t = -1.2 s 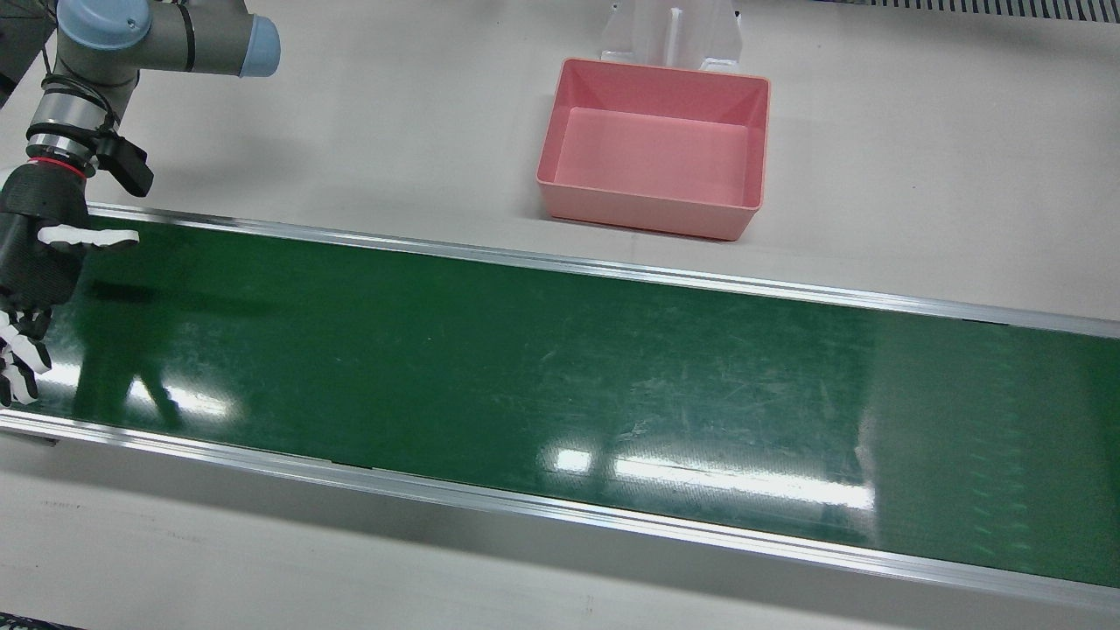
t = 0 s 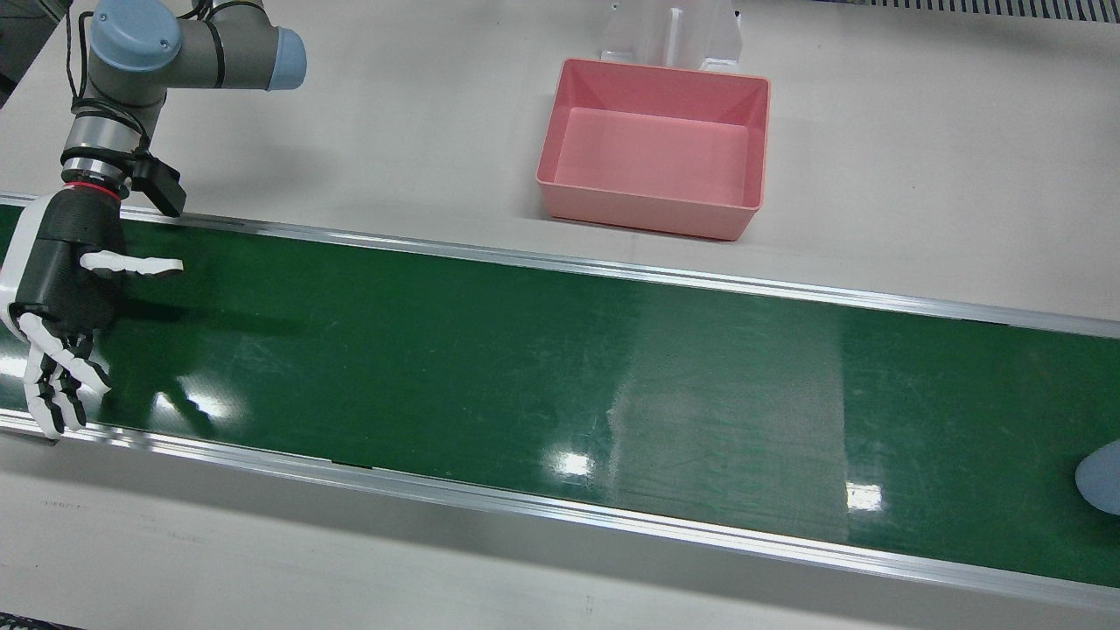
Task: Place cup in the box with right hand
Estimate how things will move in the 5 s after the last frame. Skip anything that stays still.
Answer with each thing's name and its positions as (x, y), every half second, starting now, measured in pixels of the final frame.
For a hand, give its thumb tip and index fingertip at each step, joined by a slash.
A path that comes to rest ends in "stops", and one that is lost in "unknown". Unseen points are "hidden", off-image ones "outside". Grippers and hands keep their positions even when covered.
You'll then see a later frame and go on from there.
blue plastic cup: (1118, 464) (1025, 450) (921, 434) (808, 417) (694, 400) (581, 384) (475, 370) (375, 357) (279, 344) (189, 330) (141, 311)
five-fingered robot hand: (182, 266)/(109, 389) (186, 257)/(113, 389) (187, 253)/(115, 389) (185, 258)/(113, 390) (184, 267)/(112, 391) (184, 274)/(110, 392) (186, 270)/(114, 391) (188, 270)/(116, 390) (189, 274)/(118, 389) (188, 278)/(118, 386) (165, 276)/(105, 364)

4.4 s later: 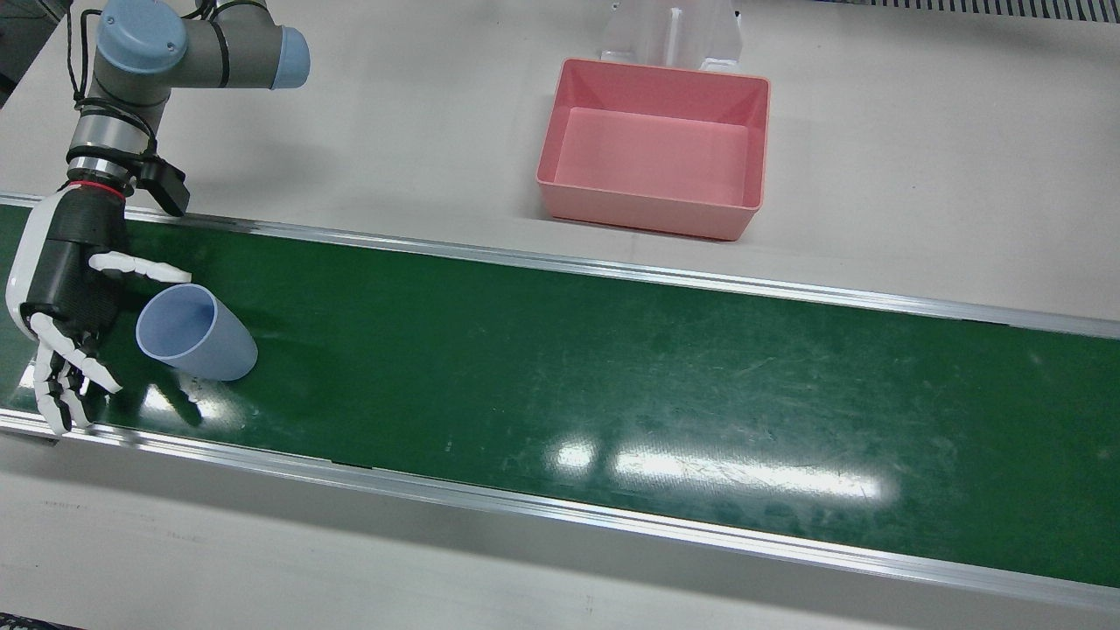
blue plastic cup: (194, 333) (146, 313) (98, 293) (154, 231) (368, 142) (560, 82) (624, 100) (621, 128) (604, 159) (593, 179) (592, 180)
five-fingered robot hand: (191, 278)/(119, 389) (168, 276)/(106, 366) (145, 274)/(94, 344) (212, 211)/(167, 283) (417, 117)/(400, 183) (596, 53)/(605, 114) (650, 66)/(665, 133) (574, 66)/(578, 152) (469, 64)/(459, 170) (403, 63)/(383, 182) outside

